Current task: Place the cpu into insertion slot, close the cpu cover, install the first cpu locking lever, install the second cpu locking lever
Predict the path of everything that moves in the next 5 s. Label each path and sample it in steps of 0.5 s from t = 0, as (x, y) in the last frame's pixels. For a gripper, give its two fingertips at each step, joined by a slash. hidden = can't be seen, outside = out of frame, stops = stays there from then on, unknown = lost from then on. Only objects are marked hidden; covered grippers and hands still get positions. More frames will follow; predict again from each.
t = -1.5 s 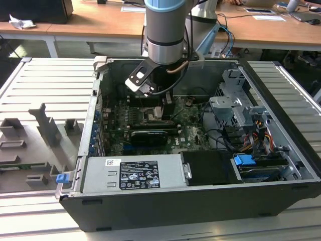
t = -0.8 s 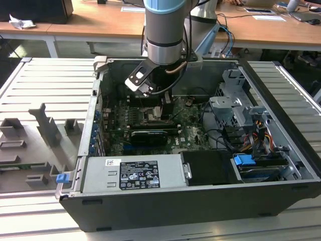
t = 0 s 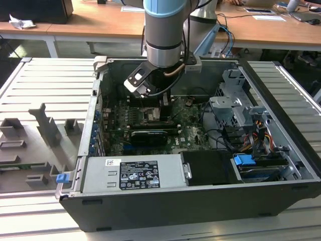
gripper: (163, 121)/(162, 110) (162, 120)/(160, 110) (161, 121)/(159, 110) (159, 120)/(158, 110) (159, 120)/(158, 110) (158, 121)/(157, 111) (158, 122)/(157, 112) (158, 123)/(157, 111) (159, 121)/(157, 109) (158, 117)/(158, 111) (158, 113)/(158, 113)

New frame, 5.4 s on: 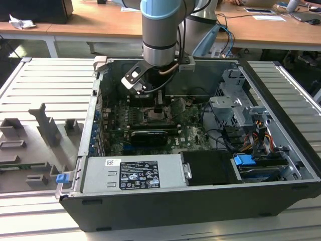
gripper: (158, 113)/(158, 113) (158, 112)/(158, 112) (158, 111)/(158, 111) (158, 111)/(158, 111) (158, 110)/(158, 110) (158, 110)/(158, 109) (158, 109)/(158, 109) (158, 109)/(158, 109) (158, 109)/(158, 108) (158, 108)/(158, 107) (159, 106)/(159, 106)

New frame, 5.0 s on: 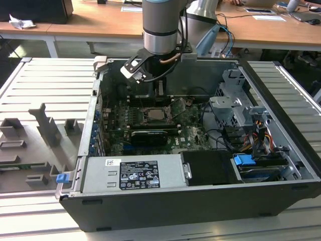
gripper: (159, 106)/(159, 106) (159, 103)/(159, 103) (159, 102)/(159, 102) (161, 102)/(161, 102) (163, 102)/(163, 102) (163, 102)/(163, 102) (164, 100)/(164, 100) (165, 100)/(165, 100) (167, 100)/(167, 100) stops

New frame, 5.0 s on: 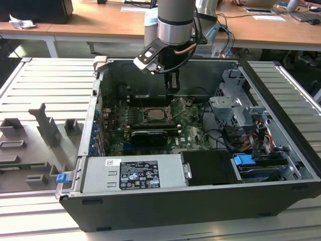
gripper: (169, 100)/(169, 100) (171, 100)/(171, 100) (175, 100)/(175, 100) (176, 100)/(176, 100) (177, 100)/(177, 100) (178, 101)/(178, 101) (183, 102)/(183, 102) (188, 102)/(188, 101) (191, 102)/(191, 102) (190, 104)/(190, 104) (188, 104)/(188, 104)

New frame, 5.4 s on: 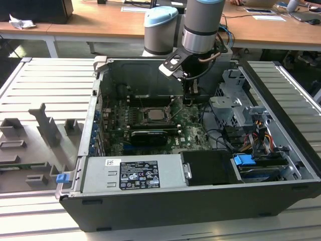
gripper: (186, 104)/(186, 104) (185, 104)/(185, 104) (184, 104)/(184, 104) (184, 104)/(184, 104) (184, 104)/(184, 104) (184, 104)/(184, 104) (183, 104)/(183, 104) (183, 104)/(183, 104) (182, 104)/(182, 104) (180, 104)/(180, 104) (179, 104)/(179, 104)

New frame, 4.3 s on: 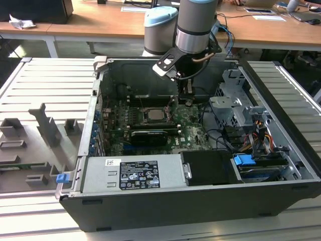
metal CPU socket cover: (173, 106) (171, 106) (169, 106) (168, 106) (165, 107) (158, 113) stops
gripper: (181, 104)/(181, 104) (179, 104)/(179, 104) (178, 104)/(178, 104) (175, 104)/(175, 104) (173, 104)/(173, 104) (171, 104)/(171, 104) (167, 106)/(167, 106) (164, 109)/(164, 109) (161, 110)/(161, 109) (159, 110)/(159, 109) (158, 110)/(158, 109)

